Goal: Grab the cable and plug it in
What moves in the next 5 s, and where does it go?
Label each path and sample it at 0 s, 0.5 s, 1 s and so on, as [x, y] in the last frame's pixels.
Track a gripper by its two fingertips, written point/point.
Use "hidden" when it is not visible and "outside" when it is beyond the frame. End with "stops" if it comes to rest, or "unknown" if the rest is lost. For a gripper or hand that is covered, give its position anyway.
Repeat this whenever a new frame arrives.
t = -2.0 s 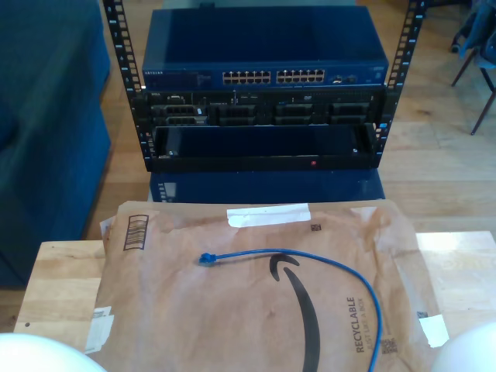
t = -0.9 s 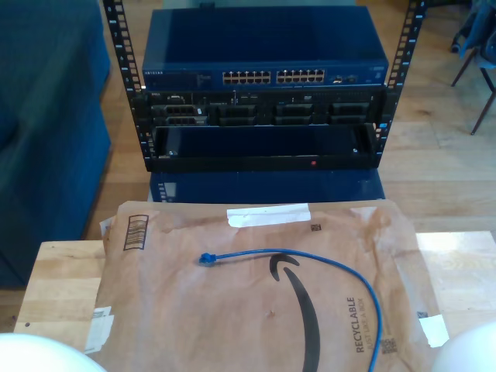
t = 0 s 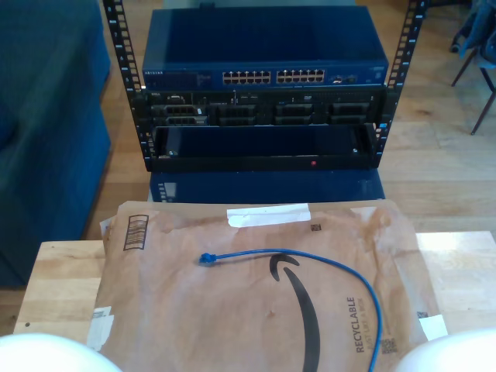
blue ethernet cable: [335, 264] [335, 264] [335, 264] [335, 264] [335, 264] [335, 264] [335, 264] [335, 264] [335, 264] [343, 264] [389, 255]
robot's left gripper: outside outside outside outside outside outside/[3, 276] [30, 302]/[48, 261] [57, 297]/[74, 258] [55, 289]/[72, 250] [55, 286]/[72, 248] [105, 247]/[116, 208]
robot's right gripper: outside outside outside outside [388, 173]/[396, 218] [284, 189]/[288, 229] [251, 230]/[255, 268] [235, 243]/[239, 271] [237, 253]/[238, 266] [231, 256]/[231, 259] [294, 219]/[294, 223]

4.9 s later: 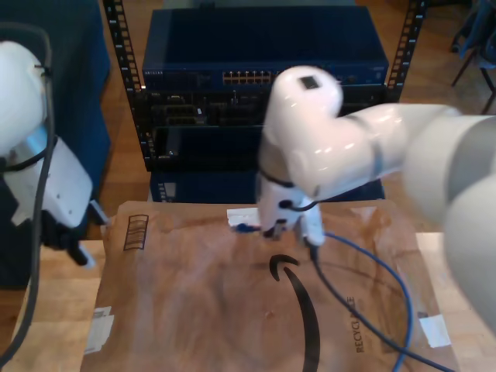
blue ethernet cable: [375, 259] [445, 237] [449, 225] [441, 219] [432, 212] [434, 208] [426, 194] [423, 194] [420, 194] [418, 194] [415, 197]
robot's left gripper: [87, 259]/[98, 220] [165, 217]/[171, 178] [226, 154]/[231, 113] [260, 114]/[272, 69] [254, 91]/[269, 45] [255, 94]/[270, 48] [259, 95]/[274, 50] [268, 97]/[282, 54] [273, 95]/[283, 64] [277, 90]/[282, 73] [281, 82]/[284, 72]
robot's right gripper: [270, 228]/[270, 232] [356, 179]/[356, 183] [360, 150]/[359, 154] [352, 121]/[351, 126] [344, 122]/[344, 127] [346, 113]/[345, 118] [341, 93]/[341, 97] [330, 89]/[329, 93] [323, 93]/[323, 98] [320, 96]/[320, 101] [318, 99]/[318, 103]

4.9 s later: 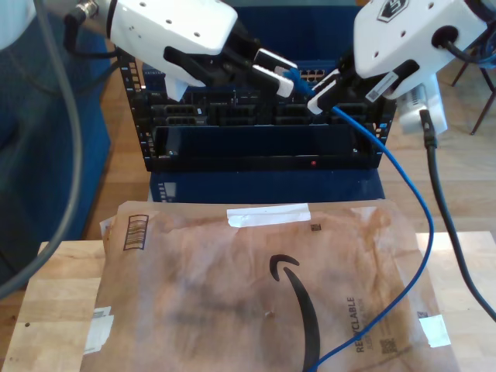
blue ethernet cable: [419, 195] [402, 203] [414, 194] [402, 190] [411, 175] [407, 177] [404, 178] [402, 175] [427, 163] [439, 155] [462, 178]
robot's left gripper: [280, 84]/[283, 71] [282, 77]/[283, 73] [276, 66]/[277, 64] [256, 54]/[259, 55] [233, 25]/[238, 26] [233, 25]/[238, 26] [229, 21]/[234, 23] [228, 22]/[234, 23] [228, 22]/[234, 24] [199, 14]/[239, 27] [166, 60]/[176, 64]
robot's right gripper: [318, 99]/[318, 103] [321, 89]/[320, 111] outside/[343, 67] outside/[379, 45] outside/[325, 54] outside/[273, 63] outside/[258, 46] [255, 3]/[253, 40] [251, 13]/[250, 38] [254, 13]/[253, 25] [299, 18]/[297, 28]

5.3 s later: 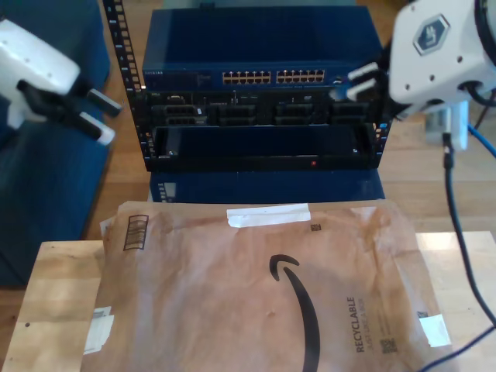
blue ethernet cable: [490, 202] [493, 246] [493, 262] [491, 269] [485, 264] [480, 257] [477, 244] [478, 236] [463, 211] [432, 192] [422, 198]
robot's left gripper: [105, 133]/[110, 111] outside outside outside outside outside stops
robot's right gripper: [361, 88]/[361, 96] [395, 159]/[395, 166] [383, 196]/[384, 202] [382, 239]/[383, 245] [376, 222]/[376, 228] [326, 183]/[327, 189] [327, 156]/[327, 162] [336, 149]/[337, 155] [340, 81]/[340, 87] [336, 84]/[335, 90] [328, 91]/[327, 96]

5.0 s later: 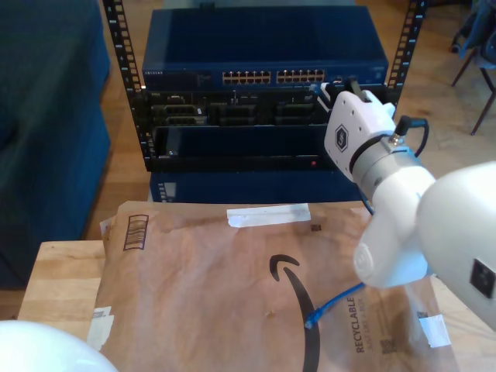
blue ethernet cable: [422, 198] [415, 185] [416, 182] [407, 182] stops
robot's right gripper: [328, 91]/[327, 96] [327, 89]/[326, 93] [334, 89]/[333, 93] [322, 81]/[321, 85] [321, 85]/[320, 88] [324, 84]/[323, 87] stops

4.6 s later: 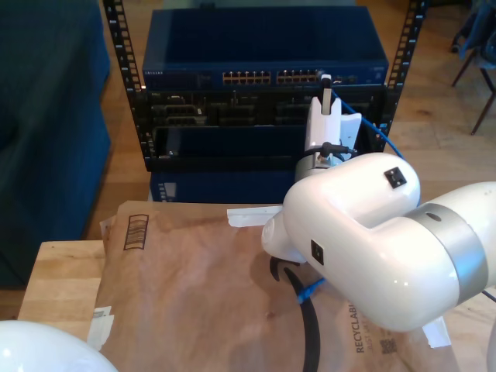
blue ethernet cable: [408, 181] [409, 181] [410, 182] [410, 182] [411, 182] [410, 182] [407, 180] [402, 184] [386, 194] stops
robot's right gripper: [325, 83]/[324, 87] [324, 82]/[324, 86] [323, 84]/[322, 88] [323, 79]/[322, 83] [324, 87]/[323, 91] [322, 82]/[321, 86] [321, 79]/[320, 85] [353, 112]/[349, 128] [409, 100]/[406, 133] outside outside

